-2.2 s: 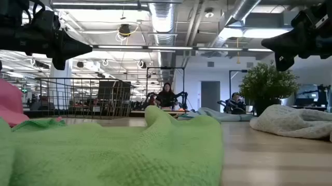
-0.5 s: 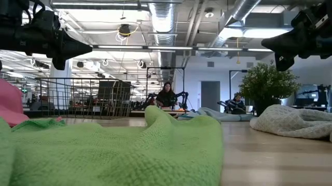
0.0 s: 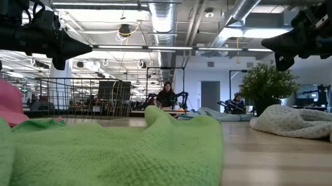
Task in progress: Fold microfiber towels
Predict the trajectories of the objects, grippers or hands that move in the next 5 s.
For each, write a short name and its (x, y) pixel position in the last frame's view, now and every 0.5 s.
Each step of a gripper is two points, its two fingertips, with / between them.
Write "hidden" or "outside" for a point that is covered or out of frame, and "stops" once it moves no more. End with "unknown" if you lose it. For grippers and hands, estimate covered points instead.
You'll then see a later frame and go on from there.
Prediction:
robot's left gripper: (92, 50)/(92, 50) (94, 31)/(94, 31) (111, 39)/(111, 39) (119, 33)/(119, 33) (99, 43)/(99, 43) (78, 38)/(78, 38) (75, 36)/(75, 36) stops
robot's right gripper: (263, 42)/(261, 44) (263, 42)/(261, 44) (261, 24)/(261, 24) (267, 31)/(267, 31) (270, 23)/(269, 23) (255, 33)/(253, 36) (237, 72)/(230, 79) (220, 98)/(215, 103) (216, 110)/(210, 112) (212, 119)/(207, 120) (220, 125)/(215, 126)

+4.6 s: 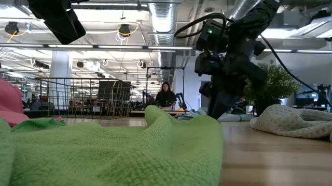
robot's left gripper: (76, 36)/(76, 36) (76, 36)/(76, 36) (76, 36)/(76, 36) (81, 43)/(81, 43) (71, 73)/(66, 68) (54, 122)/(43, 118) (47, 123)/(38, 118) (57, 119)/(49, 117) (63, 118)/(56, 116) (61, 119)/(55, 117) (52, 137)/(45, 136)
robot's right gripper: (214, 119)/(208, 120) (221, 127)/(214, 128) (223, 127)/(220, 128) (219, 104)/(219, 104) (216, 99)/(216, 100) stops

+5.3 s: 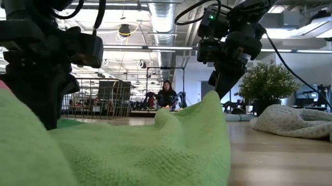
green microfiber towel: (116, 144) (104, 137) (104, 100) (143, 81) (164, 64) (175, 62) (182, 73) (182, 80) (181, 81) stops
robot's left gripper: (45, 133)/(44, 133) (40, 98)/(40, 98) (88, 34)/(88, 34) (115, 21)/(115, 21) (132, 4)/(132, 4) (140, 6)/(140, 6) (135, 27)/(135, 27) (114, 24)/(114, 24) (130, 32)/(130, 32) (145, 17)/(145, 17) (124, 25)/(124, 25)
robot's right gripper: (216, 100)/(215, 100) (212, 86)/(212, 87) (215, 62)/(215, 63) (234, 39)/(233, 40) (229, 28)/(229, 28) (231, 33)/(231, 33) (245, 44)/(245, 44) (271, 43)/(271, 43) (250, 49)/(250, 49) (227, 37)/(227, 37) (245, 43)/(245, 43)

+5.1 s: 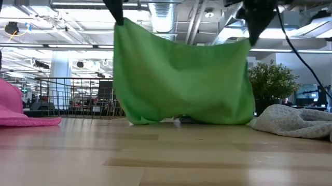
green microfiber towel: (179, 81) (181, 80) (179, 90) (165, 108) (162, 111) (162, 114) (163, 118) (167, 120) stops
robot's left gripper: (120, 26)/(120, 26) (121, 14)/(121, 14) (109, 39)/(109, 39) (104, 78)/(104, 78) (110, 83)/(110, 83) (113, 85)/(113, 85) (115, 85)/(121, 86) (119, 71)/(126, 71) (122, 67)/(129, 67) stops
robot's right gripper: (253, 46)/(253, 46) (294, 55)/(293, 55) (317, 77)/(316, 78) (264, 93)/(264, 93) (245, 97)/(245, 97) (240, 98)/(240, 97) (239, 98)/(238, 97) (270, 91)/(272, 95) (261, 107)/(266, 111) (263, 116)/(269, 120) (259, 119)/(264, 124)

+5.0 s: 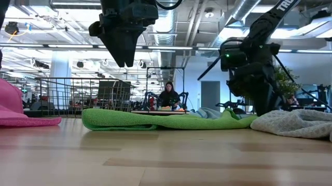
green microfiber towel: (167, 120) (164, 120) (160, 117) (156, 113) (147, 108) (133, 105) (129, 111) (126, 118) stops
robot's left gripper: (122, 67)/(129, 67) (121, 67)/(127, 66) (116, 53)/(123, 51) (113, 32)/(120, 28) (113, 31)/(120, 26) (105, 32)/(113, 28) (104, 32)/(111, 28) (99, 31)/(107, 27) (71, 34)/(79, 31) (102, 60)/(103, 51) (107, 87)/(104, 84)
robot's right gripper: (259, 119)/(264, 124) (250, 113)/(250, 114) (217, 84)/(217, 84) (184, 65)/(184, 65) (150, 71)/(150, 71) (120, 52)/(120, 53) (120, 49)/(122, 57) (124, 41)/(127, 62) (176, 26)/(171, 46) (189, 2)/(183, 22) (190, 5)/(184, 24)

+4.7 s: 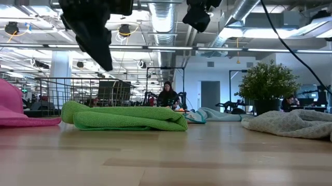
green microfiber towel: (126, 118) (125, 119) (124, 120) (123, 120) (122, 120) (123, 119) (120, 114) (124, 109) (129, 106) stops
robot's left gripper: (111, 71)/(110, 66) (103, 101)/(99, 101) (100, 118)/(95, 122) (94, 125)/(88, 129) (91, 129)/(85, 135) (81, 140)/(81, 140) (88, 123)/(88, 122) (112, 100)/(112, 100) (123, 90)/(123, 90) (125, 90)/(125, 90) (122, 88)/(122, 88)
robot's right gripper: (190, 4)/(183, 23) (191, 5)/(185, 25) (195, 7)/(186, 25) (194, 8)/(186, 26) (194, 8)/(186, 26) (201, 16)/(191, 32) (204, 54)/(189, 62) (183, 76)/(170, 77) (173, 111)/(164, 105) (175, 127)/(166, 117) (178, 128)/(172, 118)

